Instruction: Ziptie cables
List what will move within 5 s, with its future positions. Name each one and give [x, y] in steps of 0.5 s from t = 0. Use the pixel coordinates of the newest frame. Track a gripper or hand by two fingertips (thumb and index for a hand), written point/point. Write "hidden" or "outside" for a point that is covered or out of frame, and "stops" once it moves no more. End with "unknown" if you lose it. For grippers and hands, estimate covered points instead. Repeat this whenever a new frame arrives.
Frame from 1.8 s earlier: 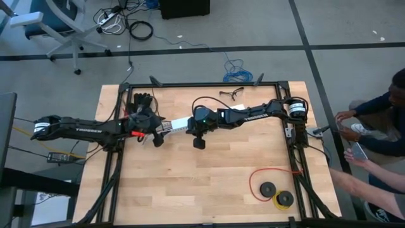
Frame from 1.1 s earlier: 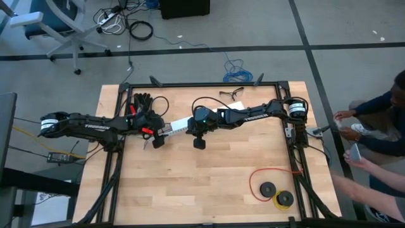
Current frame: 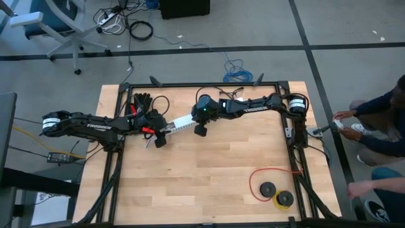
robot's left gripper: [169, 125]/[171, 132] [170, 125]/[172, 131] [170, 123]/[173, 132] [170, 120]/[173, 131] [163, 119]/[167, 130] [160, 123]/[165, 133] [162, 126]/[166, 136] [164, 126]/[168, 135] stops
robot's right gripper: [192, 120]/[192, 120] [179, 127]/[179, 127] [178, 127]/[178, 127] [179, 128]/[179, 128] [180, 128]/[180, 128] [179, 129]/[179, 129] [179, 130]/[179, 130] [179, 130]/[179, 130] [179, 129]/[179, 129] [178, 130]/[178, 130] [175, 127]/[175, 127]

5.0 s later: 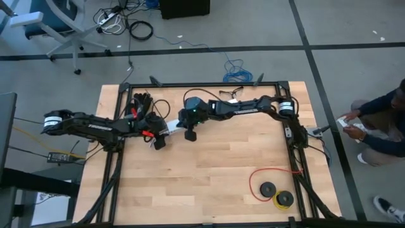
robot's left gripper: [166, 126]/[169, 134] [167, 126]/[170, 138] [162, 125]/[166, 136] [158, 128]/[162, 139] [157, 129]/[162, 139] [159, 127]/[164, 138] [162, 127]/[167, 137] stops
robot's right gripper: [175, 127]/[175, 127] [181, 123]/[181, 123] [197, 118]/[197, 118] [198, 115]/[198, 115] [196, 118]/[196, 118] [196, 118]/[196, 118] [195, 120]/[195, 120] [198, 116]/[198, 116] [188, 123]/[188, 123] [180, 123]/[180, 123] [182, 122]/[182, 122]

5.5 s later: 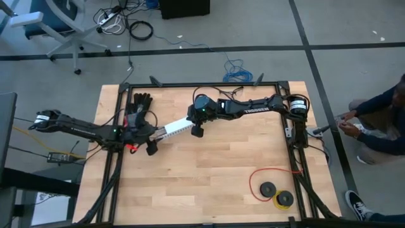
robot's left gripper: [158, 129]/[162, 139] [159, 131]/[163, 141] [159, 132]/[162, 140] [159, 132]/[162, 139] [159, 132]/[162, 139] [159, 132]/[162, 139] [159, 132]/[162, 139] [159, 132]/[162, 139] [159, 133]/[163, 141] [154, 132]/[158, 142] [165, 123]/[169, 135]
robot's right gripper: [187, 119]/[187, 119] [189, 120]/[189, 120] [193, 118]/[193, 118] [198, 112]/[198, 112] [181, 121]/[181, 121] [189, 120]/[189, 120] [191, 117]/[191, 117] [188, 120]/[188, 120] [187, 122]/[187, 122] [197, 118]/[197, 118] [218, 123]/[218, 123]

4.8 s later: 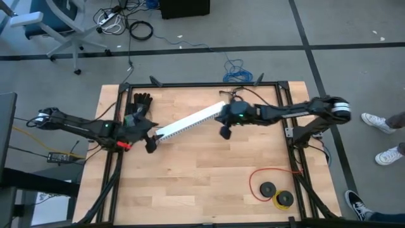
hand of person in navy top on the left: outside outside outside outside outside outside outside [345, 125]/[340, 124] [330, 130]/[326, 129] [339, 126]/[335, 124] outside
robot's left gripper: [158, 126]/[163, 136] [166, 125]/[168, 137] [160, 122]/[163, 134] [155, 120]/[158, 132] [155, 119]/[158, 130] [154, 120]/[158, 131] [157, 126]/[158, 138] [158, 126]/[158, 139] [157, 121]/[159, 133] [156, 119]/[159, 131] [155, 118]/[158, 130]
robot's right gripper: [213, 119]/[213, 119] [221, 126]/[221, 126] [234, 122]/[234, 122] [240, 119]/[240, 119] [247, 128]/[247, 128] [252, 129]/[252, 129] [252, 133]/[252, 133] [253, 136]/[253, 136] [252, 130]/[252, 130] stops

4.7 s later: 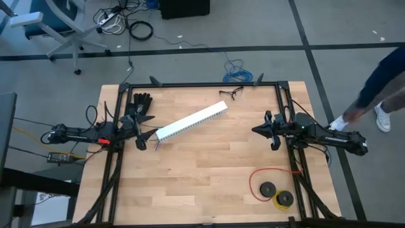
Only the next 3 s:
hand of person in navy top on the left: [348, 122]/[344, 119] outside outside outside [399, 68]/[396, 67] [360, 83]/[357, 81] [320, 98]/[317, 94]

